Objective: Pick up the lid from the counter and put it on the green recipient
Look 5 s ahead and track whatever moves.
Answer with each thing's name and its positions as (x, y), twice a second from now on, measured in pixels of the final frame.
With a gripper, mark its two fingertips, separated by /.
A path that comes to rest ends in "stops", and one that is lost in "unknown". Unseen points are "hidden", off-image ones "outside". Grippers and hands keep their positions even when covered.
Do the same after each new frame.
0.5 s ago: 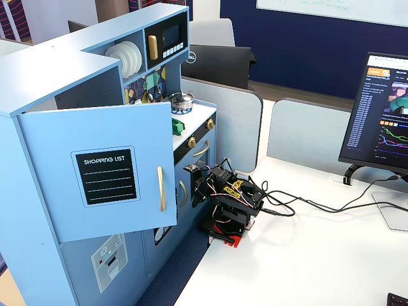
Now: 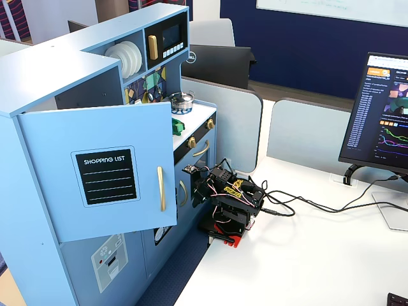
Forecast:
green lid: (167, 124) (167, 124) (167, 124) (167, 124) (167, 124) (167, 124) (162, 119) (157, 105) (143, 107) hidden hidden
black robot gripper: (193, 207)/(194, 205) (185, 179)/(187, 177) (177, 151)/(179, 149) (171, 136)/(175, 132) (166, 132)/(173, 124) (161, 129)/(166, 125) (161, 124)/(164, 120) (158, 110)/(161, 107) (148, 112)/(150, 108) (140, 124)/(142, 121) (138, 128)/(141, 124)

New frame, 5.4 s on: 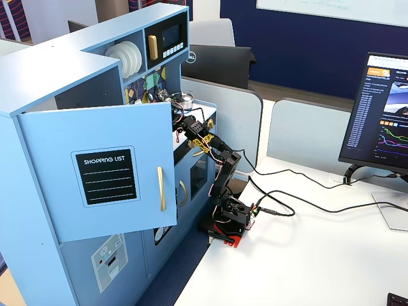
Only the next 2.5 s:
black robot gripper: (138, 128)/(142, 123) (139, 125)/(144, 119) (150, 125)/(155, 120) (169, 153)/(172, 150) (186, 193)/(188, 191) (192, 208)/(194, 206)

